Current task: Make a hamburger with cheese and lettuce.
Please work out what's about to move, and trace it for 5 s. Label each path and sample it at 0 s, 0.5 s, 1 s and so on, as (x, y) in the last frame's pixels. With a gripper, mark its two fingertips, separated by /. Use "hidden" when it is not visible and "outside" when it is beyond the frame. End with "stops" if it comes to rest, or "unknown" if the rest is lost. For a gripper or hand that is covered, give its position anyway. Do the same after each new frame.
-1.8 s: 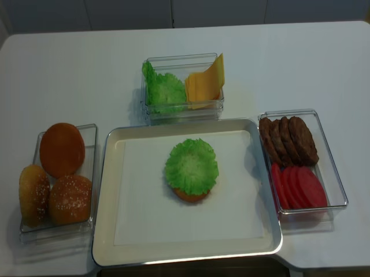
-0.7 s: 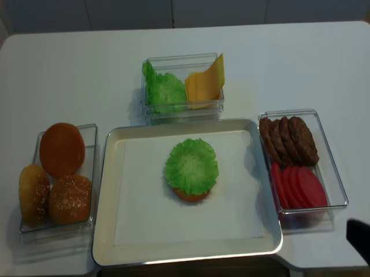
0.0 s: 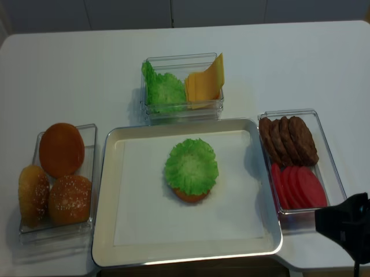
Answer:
black robot gripper: (316, 219)/(340, 212) (302, 180)/(326, 175) (292, 176)/(316, 172) (281, 171)/(306, 169) (272, 174)/(296, 173) (267, 178)/(291, 179) (265, 182)/(289, 184) (264, 185)/(288, 186) (264, 186)/(286, 186) (270, 186)/(283, 185) (274, 185)/(281, 184)

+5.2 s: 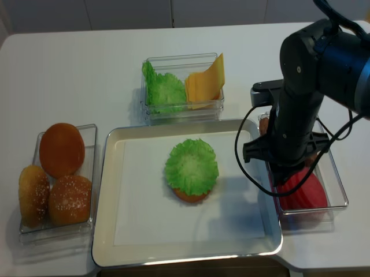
red tomato slice: (280, 186) (281, 181) (277, 164) (254, 134) (227, 131) (218, 145) (214, 148) (210, 147) (207, 152) (205, 151) (203, 148)
bottom bun: (191, 181) (191, 181) (191, 181) (191, 181) (191, 181) (191, 181) (191, 181) (191, 181) (187, 185) stops
white paper liner: (188, 189) (188, 189) (188, 189) (188, 189) (188, 189) (188, 189) (188, 189) (188, 190) (184, 195) stops
black robot gripper: (275, 185)/(282, 184) (278, 180)/(285, 178) (277, 160)/(284, 159) (255, 130)/(261, 129) (225, 127)/(232, 125) (214, 142)/(221, 140) (210, 143)/(217, 140) (206, 140)/(213, 138) (201, 147)/(208, 144) (200, 146)/(207, 143) (199, 143)/(206, 141)

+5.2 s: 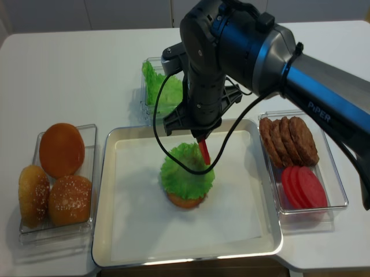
red tomato slice: (203, 147) (201, 149) (200, 150) (200, 150) (200, 149) (199, 150) (197, 152) (195, 155) (188, 164) (181, 170) (181, 170)
black robot gripper: (198, 143)/(205, 140) (197, 144)/(204, 141) (196, 145)/(203, 142) (195, 146)/(203, 143) (196, 145)/(203, 142) (195, 146)/(203, 143) (193, 148)/(201, 145) (188, 153)/(200, 146) (180, 159)/(198, 148) (182, 146)/(203, 135) (215, 124)/(237, 115)

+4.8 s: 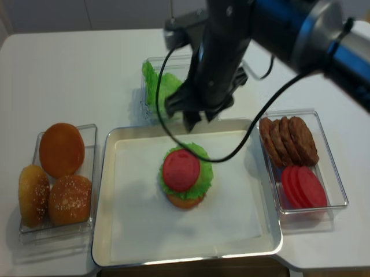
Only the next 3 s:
black robot gripper: (188, 130)/(210, 121) (243, 119)/(266, 110) (283, 148)/(306, 141) (324, 178)/(347, 172) (365, 195)/(369, 193) outside outside

